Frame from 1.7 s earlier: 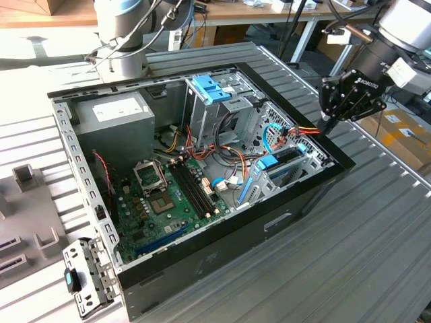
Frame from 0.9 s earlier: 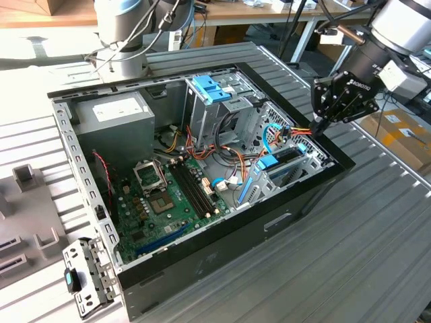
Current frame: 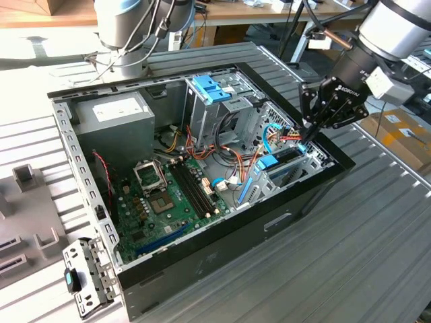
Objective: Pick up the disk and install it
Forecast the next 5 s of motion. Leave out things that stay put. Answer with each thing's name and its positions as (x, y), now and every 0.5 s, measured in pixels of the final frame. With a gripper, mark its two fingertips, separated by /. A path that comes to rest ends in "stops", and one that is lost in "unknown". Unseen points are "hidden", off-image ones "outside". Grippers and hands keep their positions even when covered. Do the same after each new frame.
black SATA power connector: (302, 140) (297, 142) (294, 143) stops
gripper: (305, 134)/(308, 135) (297, 137)/(301, 138) stops

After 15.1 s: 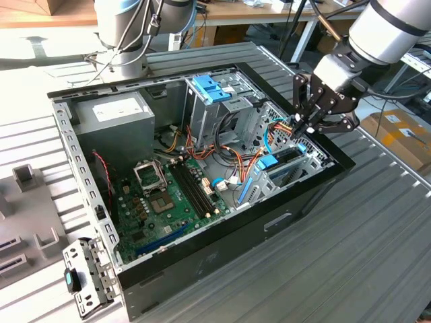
black SATA power connector: (294, 136) (294, 136) (294, 136) (294, 135) (294, 135) (294, 135) (294, 135) (292, 136) (290, 140) (289, 143) (289, 144)
gripper: (297, 130)/(300, 133) (297, 130)/(300, 133) (297, 130)/(300, 133) (298, 130)/(300, 133) (298, 130)/(300, 133) (299, 130)/(301, 132) (299, 129)/(301, 132) (297, 131)/(299, 134) (294, 135)/(296, 138) (293, 137)/(295, 140) (292, 139)/(294, 141)

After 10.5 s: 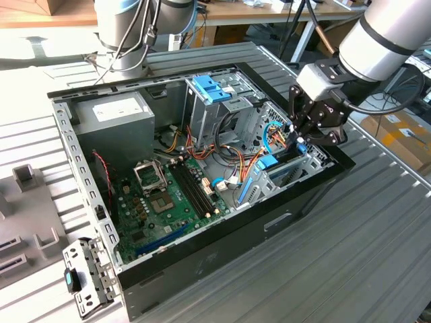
gripper: (291, 142)/(291, 142) (290, 144)/(290, 144) (289, 145)/(289, 145) (293, 139)/(293, 139) (297, 136)/(297, 136) (304, 130)/(304, 130) (305, 129)/(305, 129) (305, 129)/(305, 129) (305, 129)/(305, 129) (302, 125)/(308, 133) (302, 124)/(308, 133)

